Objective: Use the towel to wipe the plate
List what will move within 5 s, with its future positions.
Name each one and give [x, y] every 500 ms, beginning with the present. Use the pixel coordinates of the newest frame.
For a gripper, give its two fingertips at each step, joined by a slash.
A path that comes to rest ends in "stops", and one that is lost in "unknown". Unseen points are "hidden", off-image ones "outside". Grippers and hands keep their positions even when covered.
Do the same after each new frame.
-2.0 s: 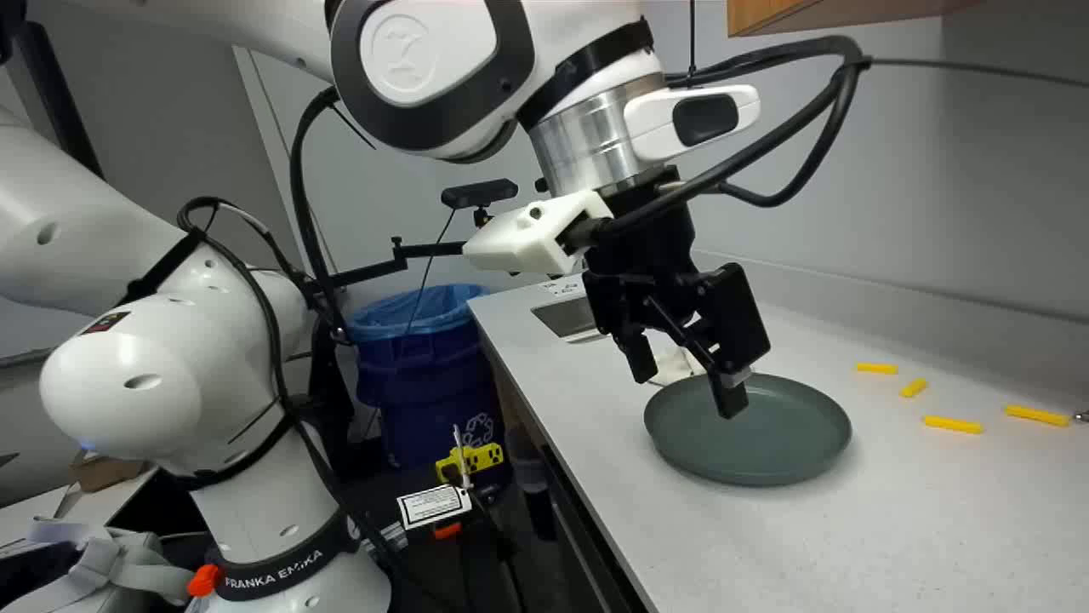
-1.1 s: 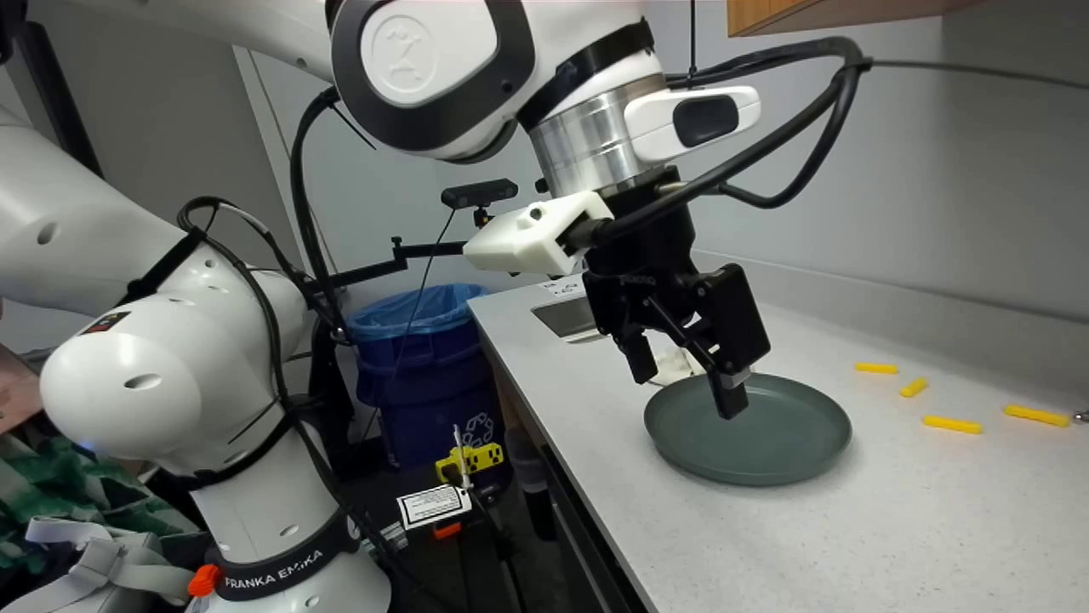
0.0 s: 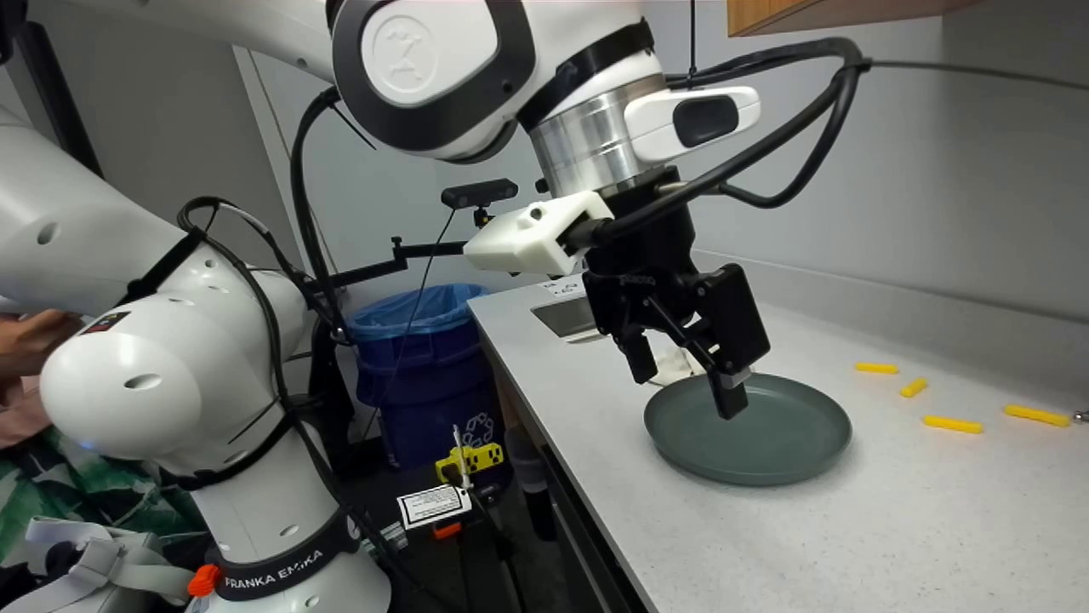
gripper: [732, 412]/[650, 382] [723, 416]/[644, 385] [721, 418]/[642, 386] [721, 418]/[642, 386] [718, 419]/[639, 387] [695, 404]/[626, 380] [692, 403]/[623, 381] [672, 360]/[609, 353] [652, 296]/[598, 296] [655, 296]/[601, 296] [679, 304]/[625, 309]

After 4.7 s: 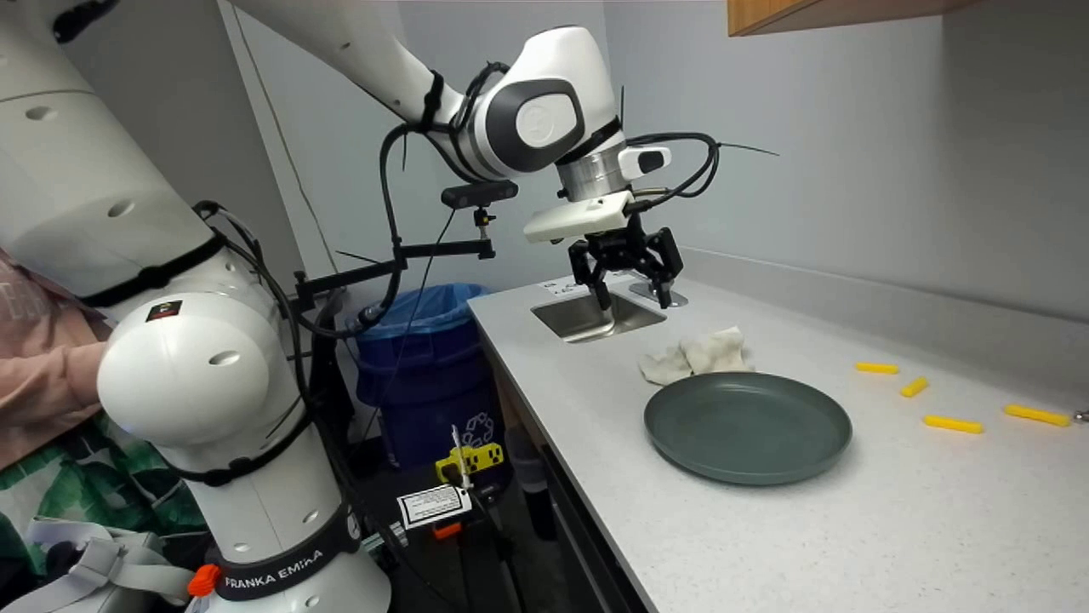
white towel: [698, 358] [698, 358] [698, 358] [698, 358] [698, 358] [695, 357] [692, 347] [706, 336] [734, 348] [746, 375] [739, 392]
gripper: [664, 305]/[610, 307] [688, 296]/[636, 303] [688, 313]/[641, 317] [692, 338]/[646, 340] [715, 356]/[666, 361] [698, 366]/[658, 367] [689, 354]/[675, 354] [692, 328]/[685, 328] [725, 349]/[717, 348] [739, 376]/[732, 375] [720, 393]/[713, 391]

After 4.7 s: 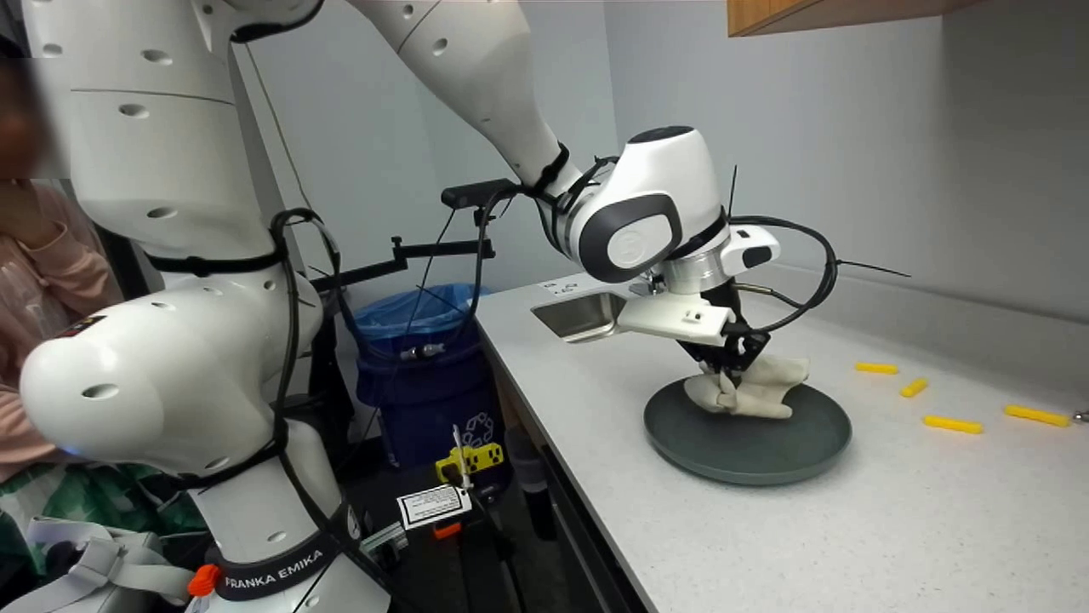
white towel: [745, 387] [734, 397] [722, 408] [722, 412] [743, 401] [764, 391] [726, 395] [728, 415] [770, 407] [759, 390] [739, 402]
gripper: [734, 385]/[726, 384] [706, 394]/[700, 392] [699, 405]/[692, 403] [709, 433]/[702, 431] [746, 434]/[737, 433] [752, 393]/[745, 392] [706, 395]/[699, 393] [710, 417]/[702, 415] [760, 411]/[752, 411] [756, 384]/[749, 383] [710, 396]/[703, 394]

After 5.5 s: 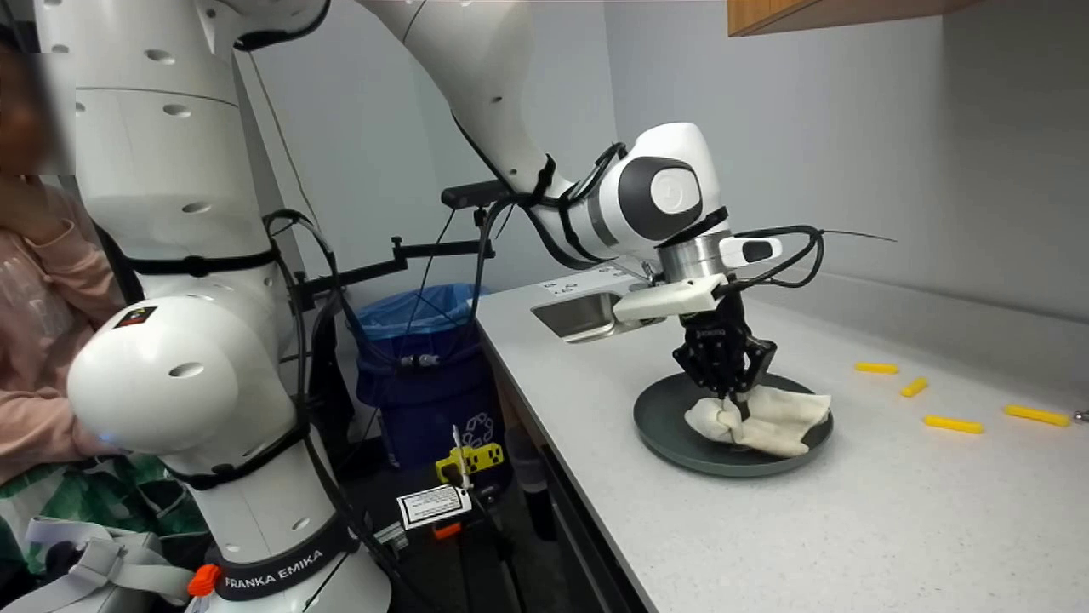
white towel: [759, 421] [789, 407] [783, 378] [747, 370] [712, 363] [679, 356] stops
gripper: [742, 419]/[734, 418] [775, 405]/[767, 405] [765, 378]/[759, 378] [719, 328]/[714, 327] [674, 309]/[668, 308] [677, 310]/[654, 308] [680, 317]/[636, 312] [682, 326]/[635, 319] [693, 300]/[639, 295] [696, 262]/[637, 265] [684, 240]/[625, 245]

